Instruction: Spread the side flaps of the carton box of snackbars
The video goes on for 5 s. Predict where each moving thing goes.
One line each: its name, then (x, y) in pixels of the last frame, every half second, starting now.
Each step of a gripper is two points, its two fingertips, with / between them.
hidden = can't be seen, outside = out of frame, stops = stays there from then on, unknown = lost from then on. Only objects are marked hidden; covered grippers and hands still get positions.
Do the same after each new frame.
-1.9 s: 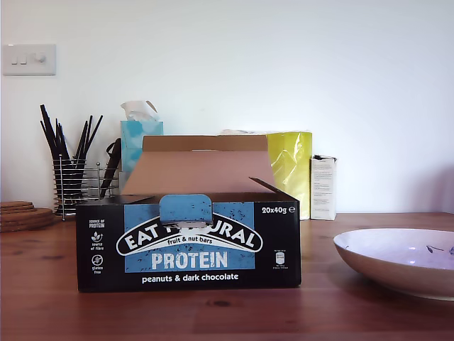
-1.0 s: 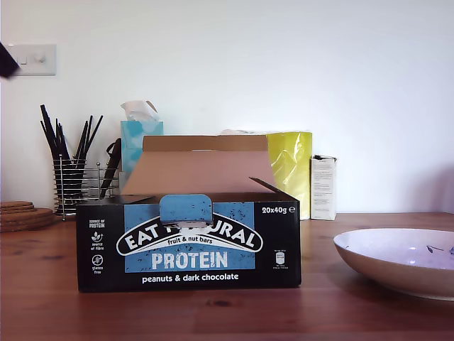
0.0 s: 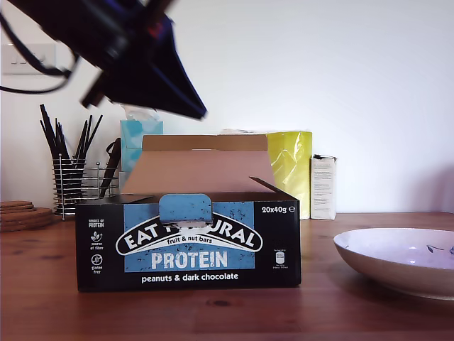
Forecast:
robot's left gripper: (207, 116)/(208, 115) (248, 176)/(249, 176) (263, 190)/(264, 190) (303, 172)/(303, 172) (328, 196)/(328, 196) (336, 208)/(336, 208) (316, 191)/(317, 190) (193, 178)/(193, 178) (164, 183)/(164, 183) (150, 188)/(154, 188) (116, 180)/(164, 183)

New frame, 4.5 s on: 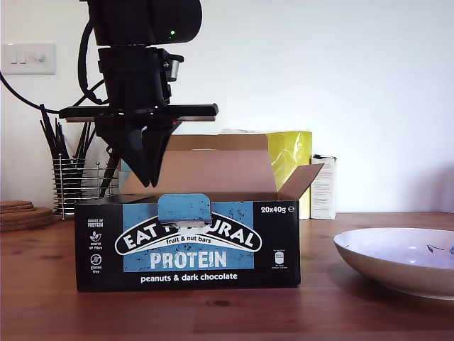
black and blue snack bar carton: (192, 220) (192, 220) (192, 220) (192, 220) (192, 220) (192, 220) (191, 220) (187, 220) (184, 221) (180, 221) (177, 221)
robot's left gripper: (150, 188)/(154, 188) (116, 180)/(164, 183) (94, 182)/(147, 185) (96, 219)/(148, 226) (91, 208)/(141, 218) (96, 190)/(145, 199) (96, 201)/(146, 210) (81, 200)/(130, 212) (79, 191)/(128, 203) (76, 188)/(124, 201) (70, 176)/(117, 191)

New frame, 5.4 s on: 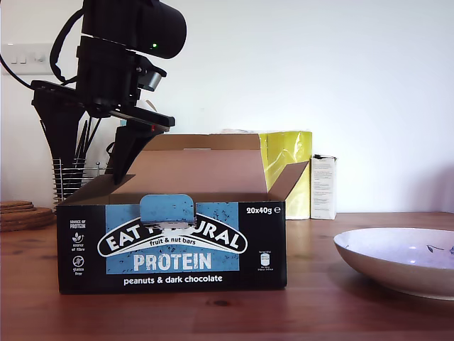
robot's left gripper: (65, 170)/(113, 185) (56, 165)/(103, 183) (44, 157)/(89, 178) (17, 157)/(64, 179) (15, 161)/(63, 180) (19, 163)/(67, 180) (10, 179)/(59, 196) (7, 203)/(57, 218) (9, 206)/(57, 221) outside/(52, 143) (18, 132)/(49, 136)

